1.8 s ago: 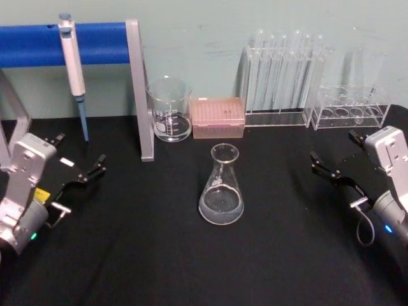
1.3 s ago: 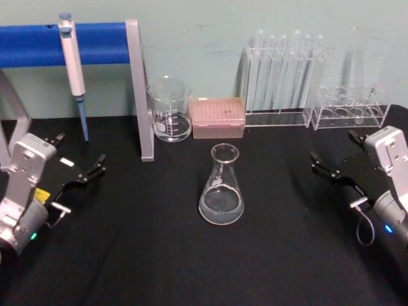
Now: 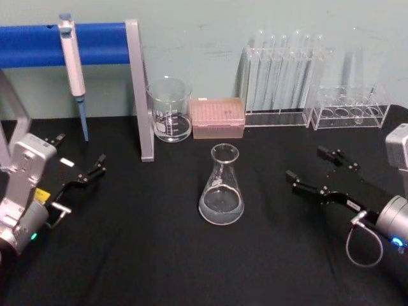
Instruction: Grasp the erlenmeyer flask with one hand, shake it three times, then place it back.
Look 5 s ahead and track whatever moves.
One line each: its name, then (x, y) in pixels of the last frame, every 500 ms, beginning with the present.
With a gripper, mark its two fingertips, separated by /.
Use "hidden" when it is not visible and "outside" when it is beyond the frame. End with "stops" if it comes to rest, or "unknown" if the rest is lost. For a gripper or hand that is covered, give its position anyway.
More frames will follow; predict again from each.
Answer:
glass erlenmeyer flask: (222, 187) (222, 187) (222, 187) (222, 187) (222, 187) (222, 187) (222, 187) (222, 187) (224, 182) (229, 168) (234, 155)
robot's right gripper: (291, 175)/(321, 152) (264, 186)/(292, 161) (239, 186)/(265, 160) (223, 182)/(248, 155) (210, 177)/(236, 150) (202, 173)/(228, 147) (202, 174)/(227, 147) (204, 171)/(226, 149) (209, 165)/(221, 154) (211, 163)/(222, 152) (220, 136)/(233, 125)

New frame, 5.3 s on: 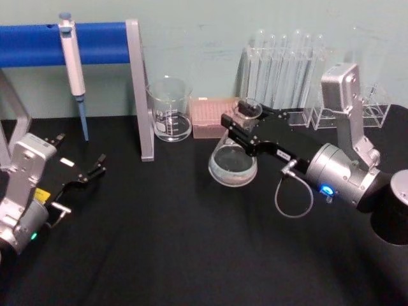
glass erlenmeyer flask: (237, 147) (242, 143) (245, 142) (240, 148) (223, 168) (208, 192) (204, 197) (215, 173) (240, 138) (254, 134) (269, 130)
robot's right gripper: (228, 119)/(242, 108) (235, 113)/(249, 102) (237, 114)/(252, 104) (234, 118)/(248, 107) (210, 142)/(221, 127) (194, 172)/(203, 153) (189, 183)/(196, 163) (199, 146)/(211, 131) (232, 109)/(248, 99) (256, 101)/(273, 94) (266, 99)/(284, 93)

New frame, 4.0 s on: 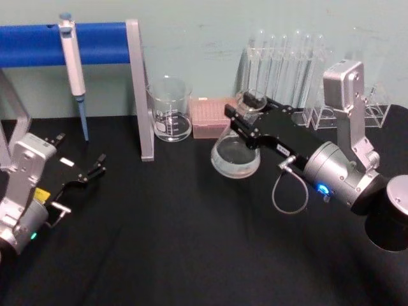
glass erlenmeyer flask: (240, 138) (254, 134) (269, 130) (255, 138) (233, 152) (212, 176) (203, 198) (200, 213) (205, 203) (215, 176) (227, 152)
robot's right gripper: (232, 109)/(248, 99) (256, 101)/(273, 94) (266, 99)/(284, 93) (251, 106)/(268, 98) (223, 122)/(238, 111) (201, 149)/(212, 133) (190, 178)/(198, 158) (187, 197)/(193, 175) (186, 198)/(192, 176) (196, 156)/(207, 139) (221, 120)/(236, 108)

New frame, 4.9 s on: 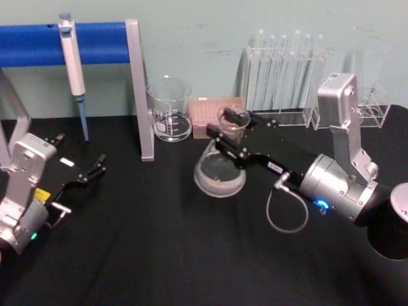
glass erlenmeyer flask: (223, 155) (245, 143) (267, 130) (271, 128) (263, 132) (251, 140) (235, 152) (224, 160) (218, 166) (214, 172) (211, 178)
robot's right gripper: (216, 126)/(230, 113) (246, 103)/(263, 95) (267, 96)/(285, 91) (273, 96)/(291, 91) (264, 99)/(282, 93) (242, 112)/(258, 103) (223, 126)/(237, 114) (214, 134)/(226, 122) (206, 142)/(218, 130) (200, 149)/(212, 138) (198, 155)/(210, 144)

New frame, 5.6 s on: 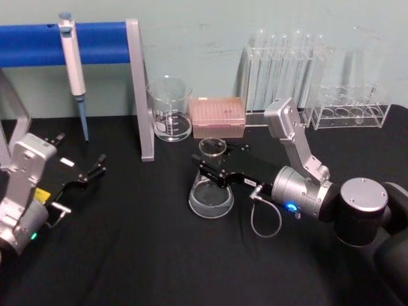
robot's right gripper: (198, 158)/(209, 147) (197, 159)/(210, 146) (192, 165)/(216, 140) (195, 167)/(220, 142) (213, 176)/(237, 149) (237, 176)/(262, 149) (264, 138)/(298, 120) (272, 131)/(308, 118) (271, 145)/(306, 132) (272, 151)/(306, 136) (271, 151)/(306, 136)

